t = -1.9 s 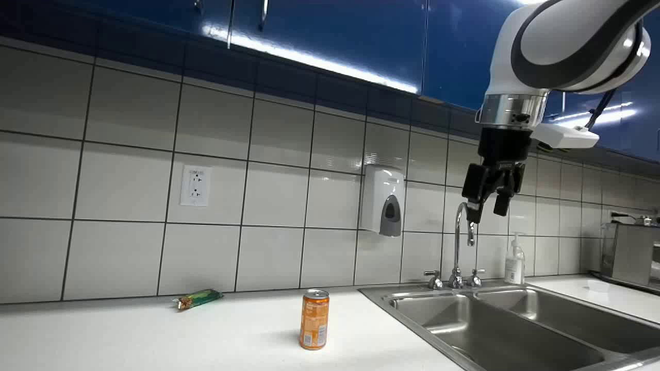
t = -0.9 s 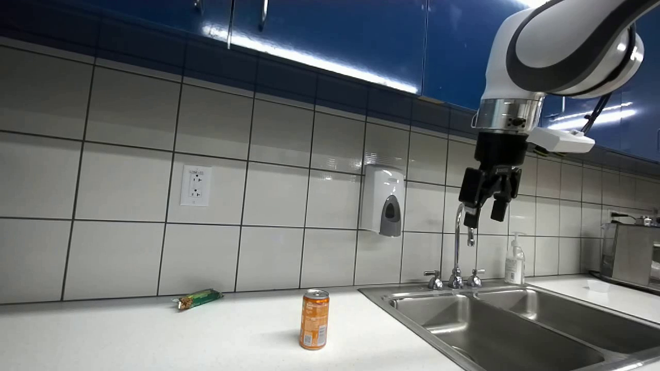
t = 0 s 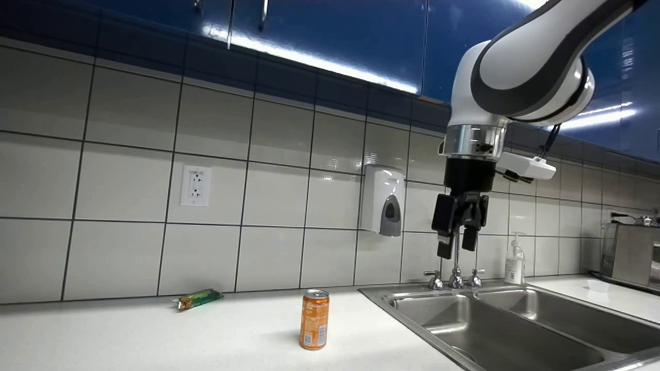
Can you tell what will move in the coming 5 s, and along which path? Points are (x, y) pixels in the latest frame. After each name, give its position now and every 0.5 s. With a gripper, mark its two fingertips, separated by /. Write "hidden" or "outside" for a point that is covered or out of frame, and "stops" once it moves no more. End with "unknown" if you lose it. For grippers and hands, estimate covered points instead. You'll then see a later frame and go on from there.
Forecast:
gripper: (465, 248)/(445, 257) (439, 251)/(423, 261) (422, 257)/(406, 268) (408, 258)/(392, 269) (406, 260)/(391, 270) (410, 268)/(395, 280) (403, 283)/(389, 297) (377, 278)/(363, 293) (363, 289)/(347, 305) (345, 288)/(328, 304) (337, 293)/(320, 310)

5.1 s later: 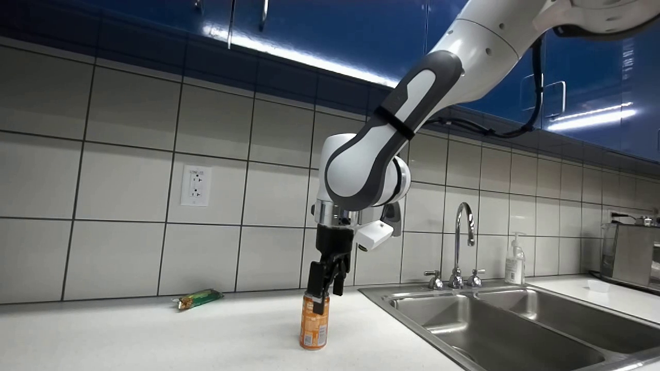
orange drink can: (315, 319) (315, 319) (316, 317) (314, 316) (312, 307) (319, 289) (340, 279) (372, 275) (401, 273) (426, 278) (446, 293)
gripper: (336, 294)/(320, 311) (332, 297)/(317, 315) (328, 309)/(318, 321) (327, 308)/(318, 321) (325, 300)/(315, 312) (330, 284)/(320, 294) (351, 275)/(341, 283) (384, 271)/(372, 277) (412, 270)/(400, 275) (438, 274)/(425, 279) (459, 289)/(446, 294)

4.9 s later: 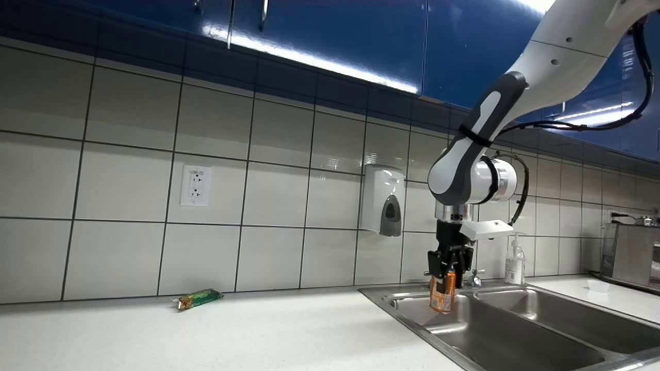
orange drink can: (442, 291) (466, 309) (489, 328) (493, 343) (486, 349) (477, 348) (469, 348) (459, 343) (452, 339) stops
gripper: (455, 287)/(442, 292) (489, 299)/(474, 304) (513, 324)/(496, 328) (507, 338)/(490, 342) (497, 347)/(480, 351) (485, 349)/(469, 353) (478, 348)/(462, 351) (485, 354)/(461, 359) (486, 358)/(461, 363) (480, 360)/(455, 366) (463, 345)/(439, 351)

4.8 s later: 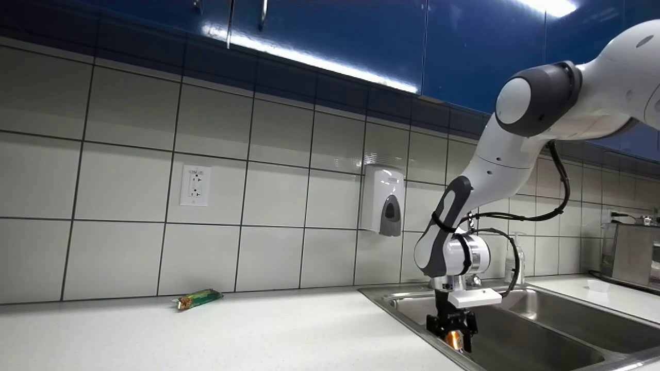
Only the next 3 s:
gripper: (467, 352)/(443, 358) (463, 336)/(439, 341) (456, 310)/(432, 315) (445, 290)/(423, 296) (425, 281)/(406, 290) (408, 284)/(392, 296) (412, 289)/(398, 303)

